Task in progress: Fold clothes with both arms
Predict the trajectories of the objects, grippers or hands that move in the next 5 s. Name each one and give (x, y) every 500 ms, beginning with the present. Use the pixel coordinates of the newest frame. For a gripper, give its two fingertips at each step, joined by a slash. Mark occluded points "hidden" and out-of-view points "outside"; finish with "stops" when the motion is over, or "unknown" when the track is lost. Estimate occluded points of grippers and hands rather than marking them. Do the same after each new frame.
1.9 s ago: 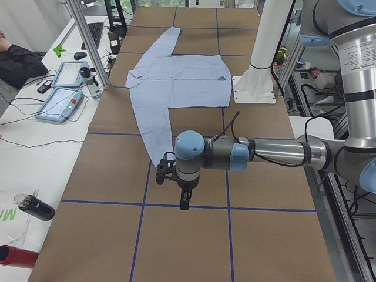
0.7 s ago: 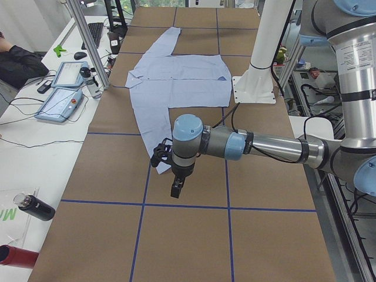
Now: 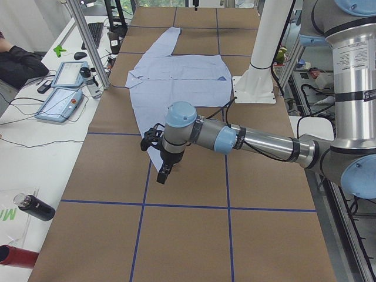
robot's right gripper: (195, 12)/(193, 7) (184, 19)/(181, 14) (182, 25)/(178, 20) (181, 28)/(177, 23) (182, 28)/(177, 25) (182, 29)/(178, 26) (181, 30)/(177, 27) (179, 29)/(179, 29) (176, 28)/(176, 28) (167, 32)/(167, 32) (161, 49)/(161, 49)

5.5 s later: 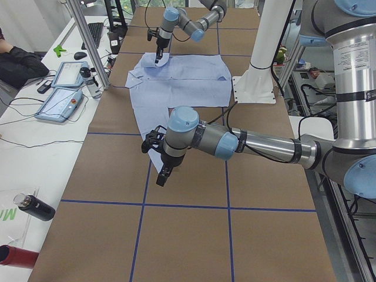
robot's left gripper: (161, 184)/(171, 167) (162, 185)/(171, 168) (162, 186)/(171, 168) (161, 185)/(171, 168) (161, 186)/(171, 168) (161, 186)/(171, 168) (162, 186)/(171, 168) (162, 187)/(171, 169) (163, 188)/(172, 170) (153, 181)/(164, 163) (141, 174)/(153, 158)
robot's right gripper: (156, 63)/(156, 63) (158, 82)/(158, 81) (157, 89)/(157, 82) (151, 85)/(152, 77) (150, 82)/(153, 77) (152, 84)/(157, 80) (153, 85)/(158, 83) (149, 88)/(153, 86) (148, 95)/(153, 92) (149, 93)/(156, 87) (151, 75)/(155, 68)

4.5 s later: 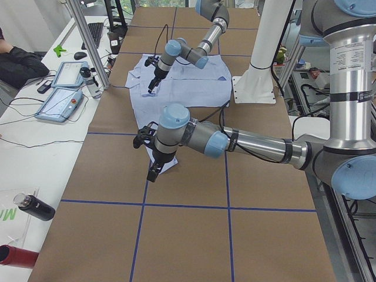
robot's left gripper: (152, 180)/(162, 163) (141, 174)/(153, 158) (148, 171)/(156, 154) (155, 170)/(160, 154) (162, 169)/(164, 153) (171, 168)/(171, 153) (173, 169)/(173, 157) (173, 166)/(173, 161) (175, 155)/(175, 155) (173, 133)/(173, 133) (162, 101)/(162, 101)
robot's right gripper: (150, 92)/(156, 86) (152, 74)/(155, 66) (161, 45)/(162, 38) (173, 20)/(170, 15) (180, 13)/(177, 8) stops

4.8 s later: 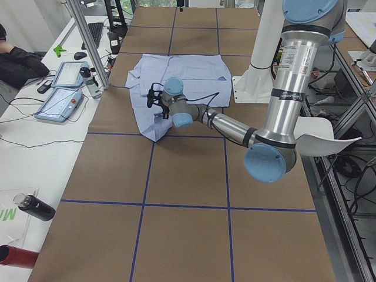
light blue long-sleeved shirt: (173, 89) (175, 86) (177, 83) stops
robot's left gripper: (165, 114)/(165, 114) (161, 85)/(161, 84) (157, 67)/(157, 67) (152, 57)/(152, 57) (153, 52)/(153, 52) (155, 51)/(155, 50) (160, 53)/(160, 53) (168, 51)/(168, 48) (169, 57)/(168, 48) (166, 60)/(166, 49) (167, 64)/(172, 53)
robot's right gripper: (181, 12)/(178, 7) (181, 12)/(178, 7) (181, 12)/(178, 7) (181, 12)/(178, 7) (181, 12)/(178, 7) (181, 12)/(178, 7) (181, 12)/(178, 7) (181, 12)/(178, 7) (181, 12)/(178, 8) (172, 21)/(171, 17) (160, 43)/(160, 40)

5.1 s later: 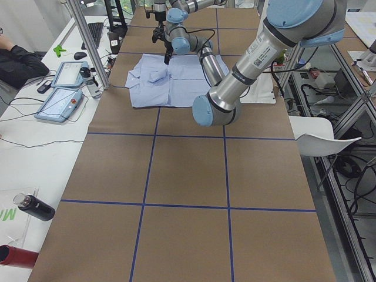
robot's left gripper: (167, 65)/(172, 53) (167, 67)/(174, 56) (167, 66)/(175, 55) (168, 67)/(175, 55) (168, 67)/(175, 55) (168, 67)/(175, 55) (168, 67)/(175, 56) (168, 68)/(175, 56) (168, 70)/(175, 59) (169, 73)/(175, 62) (173, 81)/(179, 70)
robot's right gripper: (158, 47)/(158, 43) (154, 63)/(154, 59) (155, 71)/(155, 68) (157, 74)/(157, 71) (158, 74)/(158, 72) (158, 72)/(158, 72) (155, 67)/(155, 67) (156, 61)/(156, 61) (159, 56)/(159, 56) (160, 55)/(160, 55) (171, 50)/(172, 46)

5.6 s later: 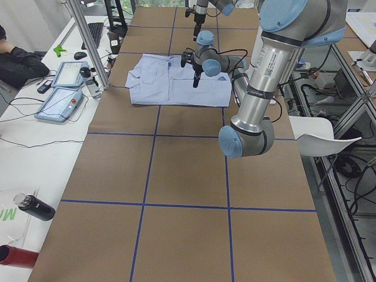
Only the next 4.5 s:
robot's left gripper: (196, 87)/(198, 76) (209, 96)/(210, 84) (220, 103)/(220, 92) (223, 105)/(222, 98) (225, 106)/(225, 100) stops
robot's right gripper: (195, 42)/(197, 37) (205, 46)/(207, 41) (208, 47)/(210, 43) stops

